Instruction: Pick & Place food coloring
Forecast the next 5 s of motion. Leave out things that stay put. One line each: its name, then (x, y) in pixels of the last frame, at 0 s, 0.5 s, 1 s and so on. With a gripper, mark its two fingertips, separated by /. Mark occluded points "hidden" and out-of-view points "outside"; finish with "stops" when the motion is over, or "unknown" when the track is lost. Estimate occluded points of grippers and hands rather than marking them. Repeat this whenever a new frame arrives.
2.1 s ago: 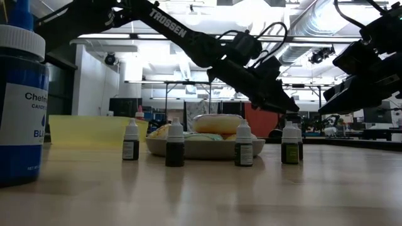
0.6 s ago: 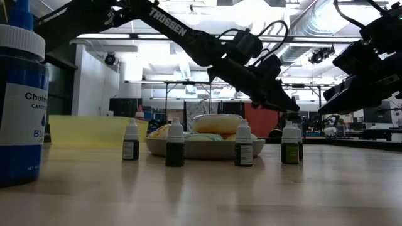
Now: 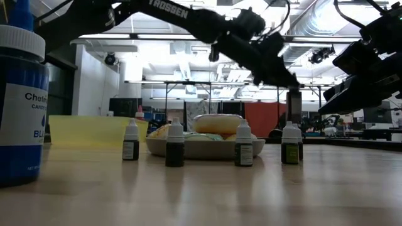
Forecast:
tall dark food coloring bottle: (294, 104) (288, 78) (259, 71) (223, 75) (175, 86) (140, 98) (129, 112) (131, 122) (135, 126) stops
robot's left gripper: (296, 86)/(298, 84) (290, 64)/(292, 61) (264, 61)/(265, 59) (229, 59)/(230, 56) (179, 76)/(181, 74) (138, 89)/(142, 88) (133, 101)/(138, 100) (137, 115)/(143, 114) (140, 115)/(146, 114) (139, 116)/(149, 115) (140, 102)/(151, 101)

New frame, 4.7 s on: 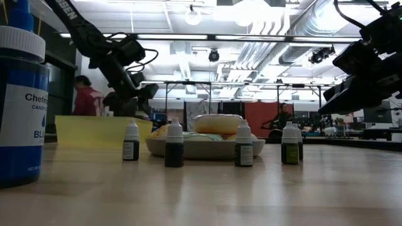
small white-capped dropper bottle: (131, 141) (131, 141) (131, 141) (131, 141) (131, 141) (131, 141) (131, 141) (131, 141) (131, 141) (132, 123) (134, 93)
robot's left gripper: (139, 116)/(149, 115) (140, 87)/(150, 85) (140, 56)/(147, 53) (138, 62)/(141, 49) (111, 81)/(128, 64) (123, 101)/(144, 86) (121, 123)/(139, 116) (125, 130)/(142, 127) (125, 136)/(136, 133) (126, 135)/(133, 134) (129, 117)/(131, 116)

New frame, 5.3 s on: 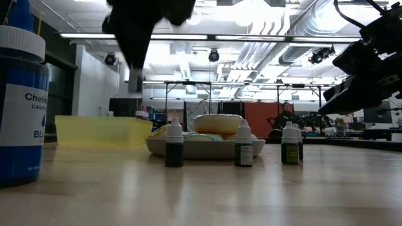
small white-capped dropper bottle: (135, 75) (137, 50) (124, 70) (123, 105) hidden hidden hidden hidden hidden hidden hidden
robot's left gripper: (135, 71)/(137, 70) (137, 34)/(139, 33) (123, 67)/(125, 67) (124, 107)/(125, 107) (121, 121)/(121, 121) (121, 125)/(122, 125) (119, 132)/(119, 132) (119, 131)/(122, 132) (125, 119)/(128, 120) (143, 79)/(147, 78) (168, 47)/(171, 44)

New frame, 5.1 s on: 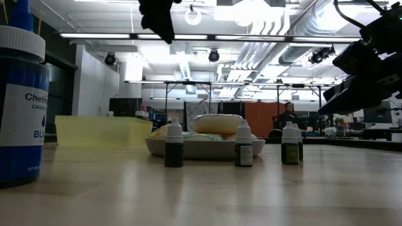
small white-capped dropper bottle: (175, 144) (175, 144) (175, 144) (175, 144) (175, 144) (175, 144) (175, 144) (175, 144) (176, 139) (180, 98) (189, 48)
robot's left gripper: (170, 44)/(173, 40) (177, 56)/(185, 48) (167, 80)/(176, 69) (169, 83)/(180, 75) (165, 116)/(175, 114) (174, 122)/(184, 120) (169, 131)/(178, 130) (168, 135)/(177, 134) (171, 134)/(174, 134) (178, 87)/(180, 85) (182, 41)/(180, 38)

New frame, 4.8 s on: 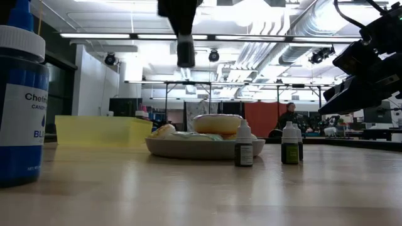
small white-capped dropper bottle: (185, 47) (193, 50) (168, 50) (124, 81) hidden hidden hidden hidden hidden hidden hidden
robot's left gripper: (183, 40)/(184, 36) (192, 44)/(191, 42) (172, 40)/(171, 39) (120, 79)/(120, 78) (104, 99)/(105, 99) (93, 112)/(95, 112) (93, 125)/(96, 125) (96, 129)/(98, 129) (94, 128)/(101, 130) (99, 118)/(107, 119) (127, 83)/(134, 80)

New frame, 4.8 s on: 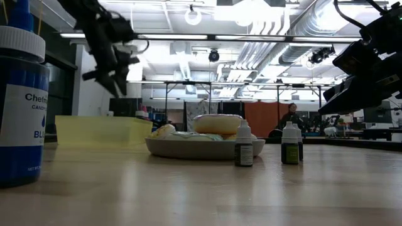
robot's left gripper: (118, 98)/(125, 96) (144, 61)/(149, 57) (170, 38)/(174, 32) (187, 38)/(195, 26) (205, 40)/(217, 27) (232, 81)/(238, 71) (231, 104)/(221, 100) (251, 107)/(232, 108) (259, 118)/(238, 120) (260, 121)/(238, 125) (259, 138)/(237, 142)

